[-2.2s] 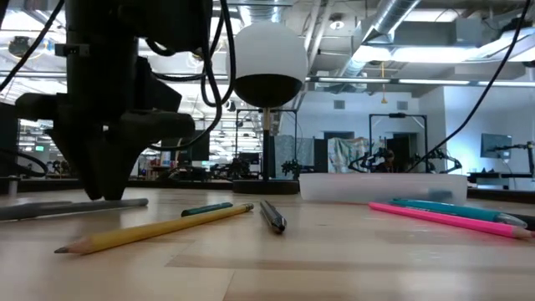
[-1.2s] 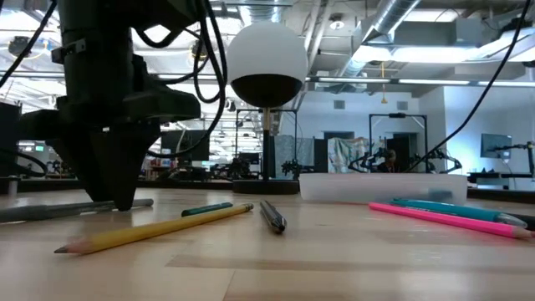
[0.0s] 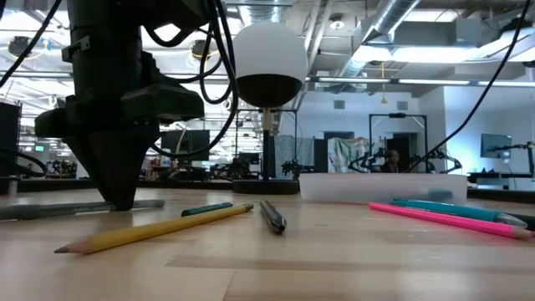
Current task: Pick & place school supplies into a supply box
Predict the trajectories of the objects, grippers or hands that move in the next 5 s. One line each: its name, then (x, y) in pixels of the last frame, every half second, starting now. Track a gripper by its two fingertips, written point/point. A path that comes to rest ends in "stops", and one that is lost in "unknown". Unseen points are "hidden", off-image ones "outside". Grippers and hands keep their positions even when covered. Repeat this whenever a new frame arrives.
gray pen: (79, 208) (186, 158) (294, 107) (331, 92) (338, 115) (339, 129) (339, 139) (343, 165) (347, 190) (348, 196) (348, 196)
robot's left gripper: (120, 213)/(123, 213) (179, 189)/(181, 189) (325, 91)/(326, 90) (350, 74)/(351, 73) (350, 106)/(350, 106) (356, 128)/(356, 128) (356, 126)/(358, 125) (352, 129)/(355, 125) (282, 107)/(282, 101) (270, 99)/(270, 95) (270, 100)/(270, 95)
robot's right gripper: outside outside outside outside (515, 80)/(523, 90) (506, 79)/(516, 89) (507, 79)/(516, 89) (506, 73)/(516, 84) (520, 150)/outside outside outside

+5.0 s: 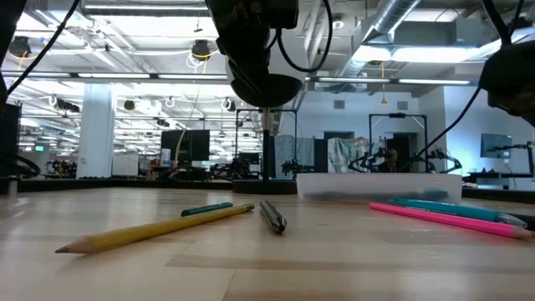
dark slim pen: hidden hidden hidden hidden hidden (508, 105) (432, 111) (400, 144) (397, 179) (396, 195) (396, 195)
robot's left gripper: (270, 100)/(270, 95) (270, 100)/(270, 96) (270, 101)/(270, 97) (270, 101)/(270, 97) (269, 102)/(269, 98) (252, 113)/(254, 111) (229, 113)/(228, 111) (198, 104)/(196, 104) (194, 101)/(195, 101) (190, 135)/(196, 133) (181, 178)/(193, 174)
robot's right gripper: outside outside outside outside outside outside (445, 110)/(445, 110) (415, 151)/(415, 151) (408, 155)/(409, 155) (414, 130)/(414, 131) (447, 41)/(445, 50)

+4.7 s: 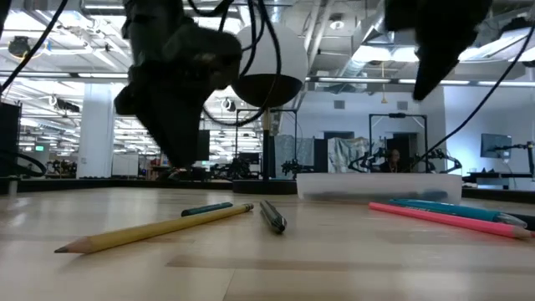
dark green pen: (206, 209) (206, 209) (206, 209) (193, 209) (179, 209) (166, 209) (170, 208) (174, 206) (225, 179) (309, 134) (359, 136)
robot's left gripper: (179, 166)/(188, 163) (195, 176)/(207, 171) (209, 184)/(222, 179) (202, 205)/(215, 202) (184, 214)/(195, 212) (146, 218)/(148, 220) (151, 218)/(148, 219) (158, 216)/(157, 217) (213, 175)/(213, 175) (324, 113)/(324, 113) (355, 140)/(355, 140)
robot's right gripper: (419, 95)/(419, 98) (472, 23)/(469, 33) (504, 19)/(500, 30) (508, 24)/(504, 35) (507, 24)/(504, 35) (507, 25)/(504, 36) (508, 23)/(504, 34) (507, 23)/(503, 35) (507, 21)/(503, 33) (492, 19)/(491, 31) (482, 19)/(482, 32)

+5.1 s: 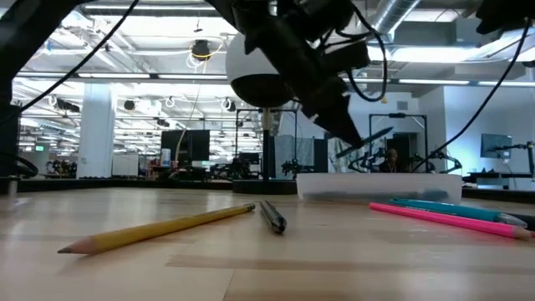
dark green pen: (364, 142) (355, 165) (356, 195) stops
robot's left gripper: (360, 144)/(360, 144) (349, 157)/(349, 159) (337, 128)/(338, 128) (282, 130)/(281, 127) (273, 81)/(271, 77) (225, 81)/(224, 75) (165, 122)/(166, 116) (163, 125)/(163, 120) (165, 125)/(165, 121) stops
robot's right gripper: (481, 19)/(482, 31) (481, 16)/(481, 29) (505, 27)/(505, 41) (522, 99)/(533, 109) (512, 115)/(527, 127) (509, 116)/(523, 127) (501, 123)/(516, 133) (501, 125)/(517, 135) (501, 123)/(517, 134) (519, 136)/outside (521, 198)/outside

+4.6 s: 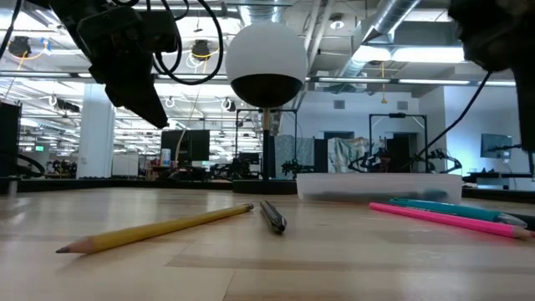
black marker: (515, 221) (515, 221) (515, 221) (515, 221) (510, 205) (496, 166) (482, 127) (443, 111) (394, 147) (383, 175) (385, 194)
robot's left gripper: (164, 125)/(164, 121) (168, 125)/(168, 122) (168, 126)/(168, 123) (166, 129)/(166, 126) (165, 129)/(166, 126) (166, 129)/(166, 126) (167, 128)/(167, 125) (170, 127)/(171, 124) (182, 118)/(185, 114) (180, 119)/(184, 114) (171, 117)/(176, 108)
robot's right gripper: outside (512, 205)/(533, 209) (513, 222)/(532, 223) (530, 231)/outside outside outside (489, 128)/(490, 128) (441, 111)/(442, 111) (392, 152)/(392, 151) (386, 168)/(388, 167) (383, 137)/(388, 137)

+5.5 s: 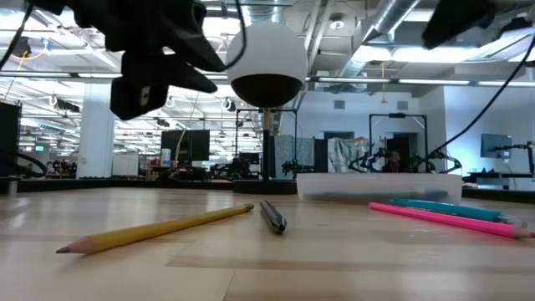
yellow pencil: (156, 229) (156, 229) (156, 229) (150, 226) (133, 220) (117, 213) (112, 208) (127, 195) (157, 193) (174, 196) (176, 194)
robot's left gripper: (216, 86)/(222, 68) (222, 153)/(233, 146) (219, 183)/(232, 179) (204, 216)/(224, 214) (173, 221)/(183, 221) (163, 220)/(165, 221) (137, 215)/(137, 216) (141, 211)/(141, 211) (208, 148)/(208, 148) (233, 133)/(233, 133) (198, 170)/(198, 170)
robot's right gripper: (426, 41)/(427, 47) (490, 14)/(488, 24) (510, 2)/(505, 14) (509, 5)/(505, 16) (510, 5)/(505, 17) (510, 5)/(505, 17) (510, 5)/(506, 17) (511, 5)/(506, 17) (512, 3)/(507, 15) outside/(509, 11) outside/(510, 5)

